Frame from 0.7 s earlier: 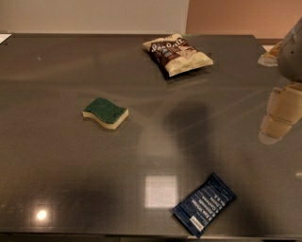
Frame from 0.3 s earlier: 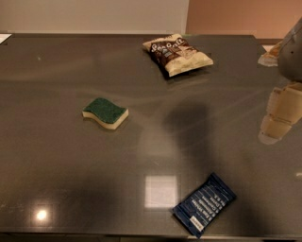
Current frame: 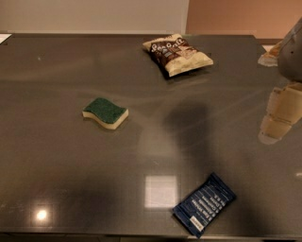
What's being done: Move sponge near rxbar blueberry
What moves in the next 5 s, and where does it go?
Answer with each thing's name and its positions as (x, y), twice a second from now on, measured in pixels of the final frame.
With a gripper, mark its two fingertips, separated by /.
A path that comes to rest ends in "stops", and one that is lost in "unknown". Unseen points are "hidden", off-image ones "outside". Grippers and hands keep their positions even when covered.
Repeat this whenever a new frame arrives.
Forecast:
robot gripper: (267, 140)/(260, 61) (267, 140)/(260, 61) (247, 131)/(242, 58) (216, 117)/(215, 53) (183, 104)/(185, 48) (157, 111)/(160, 57) (138, 117)/(140, 65) (125, 124)/(127, 73) (118, 129)/(119, 80) (112, 133)/(113, 85) (110, 135)/(110, 87)

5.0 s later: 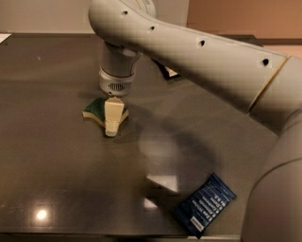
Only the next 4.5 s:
green and yellow sponge: (106, 113) (105, 114) (112, 111) (126, 110) (144, 117) (166, 132) (186, 143) (202, 153) (211, 159) (218, 168)
robot gripper: (110, 135)/(110, 87) (111, 130)/(111, 102) (119, 125)/(119, 104) (135, 124)/(134, 102) (156, 133)/(153, 109) (181, 149)/(174, 121) (203, 162)/(192, 131) (221, 173)/(207, 139) (230, 181)/(215, 144) (244, 197)/(221, 137)

